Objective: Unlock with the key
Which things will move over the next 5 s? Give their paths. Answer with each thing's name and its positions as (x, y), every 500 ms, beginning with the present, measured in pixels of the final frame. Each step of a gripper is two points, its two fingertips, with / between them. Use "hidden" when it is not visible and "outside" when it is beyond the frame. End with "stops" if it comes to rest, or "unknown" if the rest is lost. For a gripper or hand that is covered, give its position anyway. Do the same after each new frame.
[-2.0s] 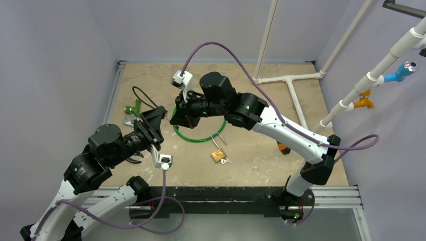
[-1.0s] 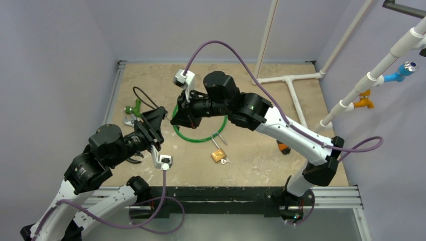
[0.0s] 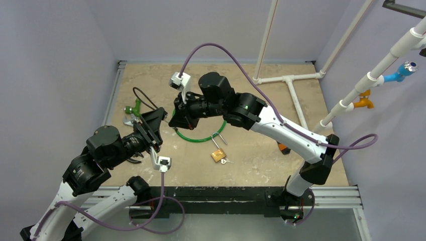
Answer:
black cable-loop padlock: (150, 103) (150, 103) (150, 104) (150, 104) (150, 104) (150, 104) (150, 103) (148, 105) (147, 108) (153, 117) (158, 126)
small dark keys on a ring: (172, 127) (173, 126) (174, 125) (174, 125) (173, 125) (173, 125) (173, 125) (176, 129) (181, 132) stops
robot's left gripper: (164, 110)/(163, 114) (165, 110)/(163, 115) (165, 110)/(163, 115) (164, 110)/(163, 115) (165, 110)/(163, 115) (165, 110)/(163, 115) (165, 111)/(163, 115) (166, 113)/(164, 118) (160, 107)/(161, 114) (166, 123)/(168, 131) (169, 125)/(170, 134)
robot's right gripper: (169, 124)/(170, 123) (170, 124)/(170, 123) (171, 122)/(172, 121) (172, 121)/(172, 120) (171, 122)/(171, 121) (171, 122)/(171, 121) (171, 121)/(171, 121) (169, 120)/(169, 120) (176, 128)/(176, 128) (184, 121)/(184, 120) (179, 127)/(179, 126)

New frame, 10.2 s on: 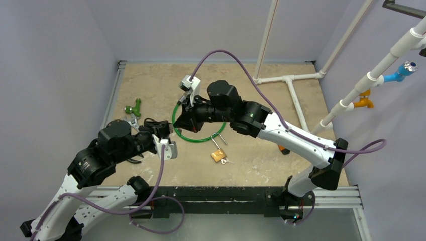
small dark keys on a ring: (178, 128) (177, 129) (177, 130) (176, 132) (175, 133) (175, 133) (176, 133) (177, 132) (179, 133) (182, 135) (184, 137)
robot's left gripper: (168, 122)/(170, 131) (168, 122)/(170, 131) (168, 122)/(170, 131) (168, 123)/(170, 131) (167, 124)/(168, 132) (168, 125)/(169, 134) (171, 122)/(172, 131) (169, 119)/(172, 128) (170, 120)/(172, 129) (171, 129)/(171, 136) (171, 131)/(170, 136)
robot's right gripper: (175, 123)/(175, 123) (174, 125)/(174, 125) (173, 126)/(174, 126) (173, 127)/(173, 127) (171, 129)/(171, 129) (171, 130)/(171, 129) (171, 127)/(172, 126) (174, 127)/(174, 127) (175, 130)/(176, 129) (182, 130)/(183, 129) (182, 134)/(182, 134)

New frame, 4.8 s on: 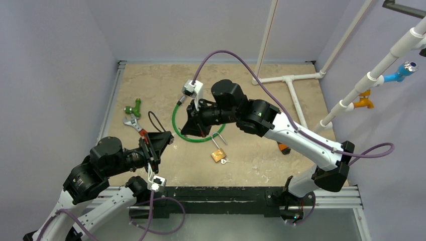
black cable-loop padlock: (160, 127) (158, 121) (156, 119) (155, 118) (155, 118) (156, 117) (156, 117) (155, 117) (154, 117) (152, 117) (152, 120)
small dark keys on a ring: (184, 136) (185, 139) (182, 142) (179, 142) (178, 141) (176, 140) (175, 139) (175, 138) stops
robot's left gripper: (171, 134)/(170, 139) (170, 127)/(169, 133) (169, 124)/(168, 130) (169, 125)/(167, 130) (169, 124)/(167, 129) (169, 124)/(167, 129) (169, 124)/(167, 129) (169, 125)/(166, 129) (168, 123)/(166, 128) (167, 121)/(165, 127) (165, 124)/(163, 130)
robot's right gripper: (181, 132)/(182, 131) (183, 136)/(183, 135) (179, 138)/(180, 137) (176, 138)/(177, 137) (174, 138)/(175, 137) (173, 136)/(173, 135) (171, 136)/(172, 135) (171, 136)/(172, 135) (171, 133)/(172, 133) stops

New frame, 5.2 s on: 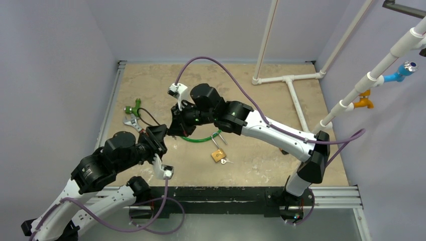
black cable-loop padlock: (152, 121) (149, 124) (147, 128) (153, 128) (159, 127) (159, 125) (158, 123) (157, 122) (158, 124) (168, 138) (183, 161)
small dark keys on a ring: (173, 136) (171, 136) (169, 136) (174, 132) (179, 128) (180, 126) (180, 125) (178, 125) (179, 127) (193, 130) (214, 132)
robot's left gripper: (167, 127)/(165, 133) (165, 126)/(163, 132) (162, 128)/(162, 136) (166, 128)/(167, 137) (172, 122)/(174, 131) (174, 120)/(177, 129) (172, 120)/(175, 128) (171, 120)/(175, 129) (170, 122)/(173, 131) (183, 131)/(186, 139) (194, 150)/(195, 157)
robot's right gripper: (168, 132)/(169, 131) (166, 131)/(166, 131) (164, 131)/(165, 130) (168, 130)/(168, 129) (174, 122)/(175, 121) (177, 118)/(177, 117) (174, 119)/(175, 119) (173, 120)/(173, 119) (171, 122)/(172, 121) (192, 126)/(192, 125) (212, 126)/(212, 126)

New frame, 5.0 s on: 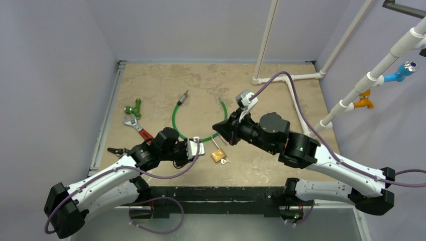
black cable-loop padlock: (184, 162) (186, 168) (188, 173) stops
small dark keys on a ring: (216, 132) (212, 133) (209, 134) (207, 133) (204, 134) (193, 136) (184, 138) (182, 141) (181, 142) (179, 139) (178, 139)
robot's left gripper: (194, 152)/(195, 159) (198, 135)/(200, 159) (198, 115)/(200, 139) (201, 128)/(200, 141) (200, 131)/(200, 132) (187, 132)/(187, 133) (179, 137)/(178, 138) (178, 138)/(178, 139) (176, 138)/(176, 139) stops
robot's right gripper: (213, 126)/(214, 125) (215, 124)/(216, 123) (204, 126)/(205, 125) (201, 126)/(201, 126) (199, 127)/(199, 127) (204, 123)/(211, 109) (186, 141)/(189, 127) (179, 140)/(180, 130) (178, 142)/(178, 137) (180, 143)/(181, 133) (177, 141)/(177, 138)

